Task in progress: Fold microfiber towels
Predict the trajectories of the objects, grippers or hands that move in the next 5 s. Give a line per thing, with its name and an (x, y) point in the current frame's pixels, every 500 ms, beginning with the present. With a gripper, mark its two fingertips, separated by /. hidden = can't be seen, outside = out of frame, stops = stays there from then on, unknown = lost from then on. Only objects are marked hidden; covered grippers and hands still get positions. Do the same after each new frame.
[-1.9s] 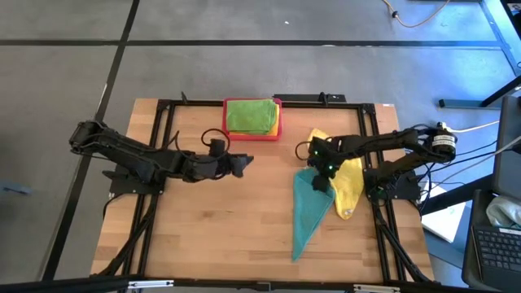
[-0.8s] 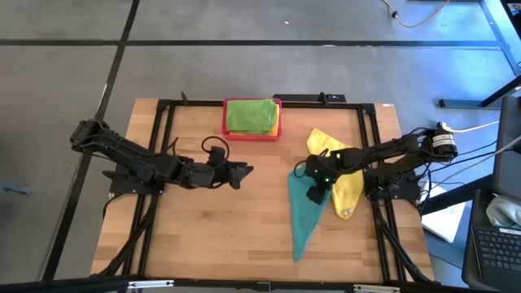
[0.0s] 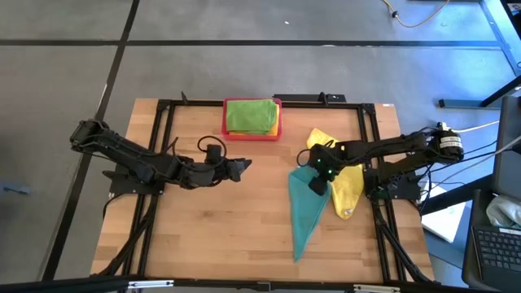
robot's left gripper: (246, 160)/(251, 161) (246, 157)/(251, 158) (246, 158)/(252, 160) (247, 162)/(253, 163) (247, 166)/(253, 168) stops
robot's right gripper: (312, 190)/(317, 183) (314, 199)/(318, 193) (310, 204)/(314, 199) (303, 201)/(306, 198) (297, 198)/(297, 197) (287, 191)/(287, 191) (314, 199)/(315, 197) (313, 201)/(315, 198) (308, 198)/(308, 198) (300, 195)/(300, 195) (295, 193)/(295, 193)

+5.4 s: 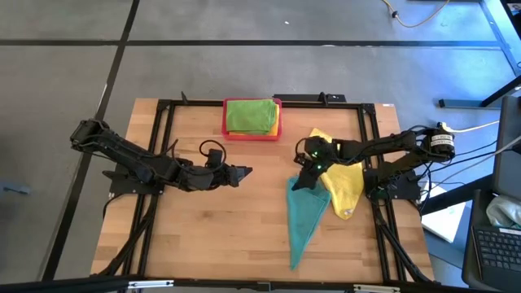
teal microfiber towel: (306, 212) (306, 212) (306, 212) (306, 212) (306, 212) (302, 212) (260, 209) (257, 208) (253, 207) stops
robot's left gripper: (247, 168)/(252, 169) (247, 169)/(252, 170) (247, 169)/(252, 170) (247, 169)/(252, 171) (247, 169)/(252, 171) (248, 172)/(253, 174) (243, 188)/(246, 192) (238, 190)/(241, 196) (232, 182)/(237, 187) stops
robot's right gripper: (292, 190)/(292, 189) (312, 195)/(314, 192) (312, 199)/(314, 195) (315, 204)/(317, 200) (310, 203)/(311, 202) (283, 189)/(284, 189) (230, 191)/(230, 191) (236, 179)/(241, 176) (265, 168)/(266, 160) (290, 192)/(291, 186) (279, 200)/(280, 195)

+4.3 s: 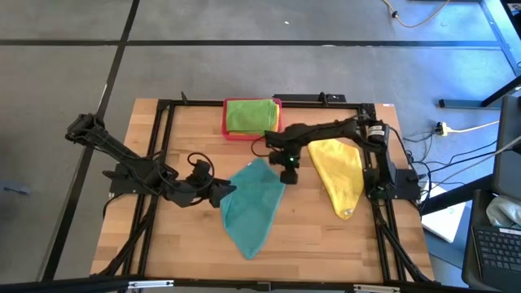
teal microfiber towel: (252, 206) (250, 207) (249, 207) (248, 208) (248, 208) (248, 208) (248, 211) stops
robot's left gripper: (231, 183)/(236, 187) (230, 183)/(236, 188) (230, 183)/(236, 188) (230, 185)/(235, 190) (230, 183)/(235, 188) (230, 183)/(235, 188) (230, 182)/(235, 187) (229, 208)/(234, 217) (220, 208)/(225, 216) (200, 194)/(208, 202) (205, 192)/(214, 198)
robot's right gripper: (286, 183)/(287, 176) (285, 196)/(286, 191) (272, 202)/(272, 197) (278, 183)/(280, 175) (282, 193)/(285, 188) (276, 192)/(279, 186) (277, 201)/(280, 197) (280, 209)/(282, 206) (286, 211)/(288, 207) (302, 222)/(304, 218) (297, 207)/(298, 202)

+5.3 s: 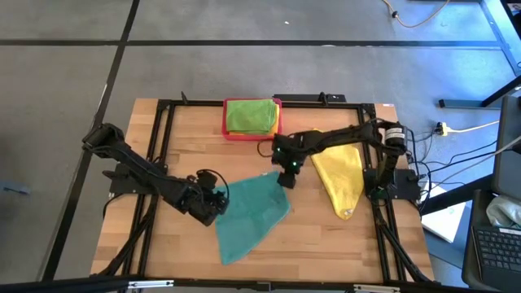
robot's left gripper: (215, 188)/(224, 193) (202, 189)/(211, 196) (207, 186)/(214, 194) (209, 184)/(215, 192) (210, 181)/(212, 186) (208, 184)/(211, 188) (215, 185)/(216, 191) (218, 184)/(220, 190) (225, 182)/(226, 188) (225, 182)/(226, 188) (219, 190)/(220, 196)
robot's right gripper: (281, 187)/(283, 183) (279, 179)/(278, 172) (280, 180)/(280, 171) (277, 180)/(277, 174) (279, 183)/(279, 183) (280, 184)/(280, 184) (278, 184)/(278, 184) (273, 180)/(273, 180) (273, 177)/(273, 176) (274, 175)/(274, 175) (276, 174)/(276, 173)

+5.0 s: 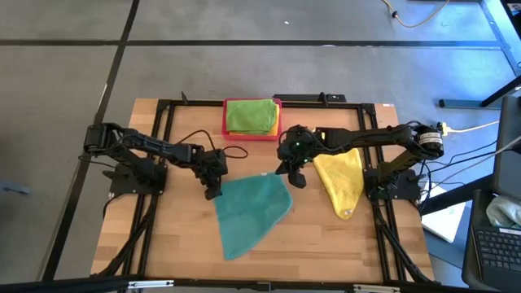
teal microfiber towel: (250, 211) (251, 210) (252, 210) (252, 210) (252, 210) (252, 210) (252, 210) (252, 210) (254, 207) (251, 201) (247, 198)
robot's left gripper: (219, 190)/(220, 196) (214, 190)/(216, 195) (219, 189)/(219, 189) (240, 176)/(240, 182) (240, 181)/(240, 188) (227, 185)/(227, 191) (221, 184)/(221, 190) (220, 186)/(220, 186) (223, 187)/(223, 187) (237, 179)/(237, 179) (246, 175)/(246, 175)
robot's right gripper: (276, 174)/(276, 173) (282, 175)/(282, 175) (282, 175)/(282, 175) (281, 176)/(281, 176) (280, 176)/(280, 176) (282, 177)/(282, 177) (282, 177)/(282, 177) (282, 177)/(282, 177) (281, 169)/(281, 169) (262, 174)/(262, 174) (246, 176)/(246, 176)

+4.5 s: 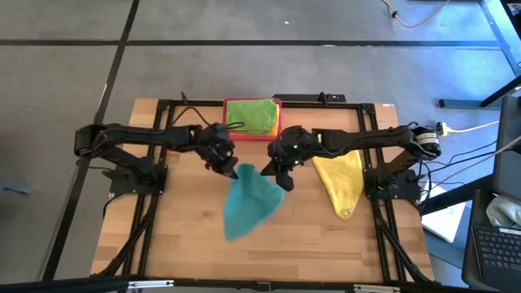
teal microfiber towel: (251, 201) (247, 198) (248, 195) (249, 194) (248, 190) (247, 184) (248, 174) (252, 156) (260, 157) stops
robot's left gripper: (237, 179)/(237, 179) (246, 175)/(246, 175) (247, 174)/(247, 174) (247, 173)/(247, 173) (248, 171)/(248, 171) (251, 166)/(251, 166) (254, 157)/(254, 157) (260, 140)/(260, 140) stops
robot's right gripper: (262, 174)/(262, 174) (246, 176)/(246, 176) (250, 175)/(250, 174) (252, 169)/(252, 169) (247, 167)/(247, 167) (247, 167)/(247, 167) (247, 166)/(247, 165) (251, 171)/(252, 163) (261, 164)/(262, 159) (274, 150)/(275, 144) (254, 146)/(256, 134)

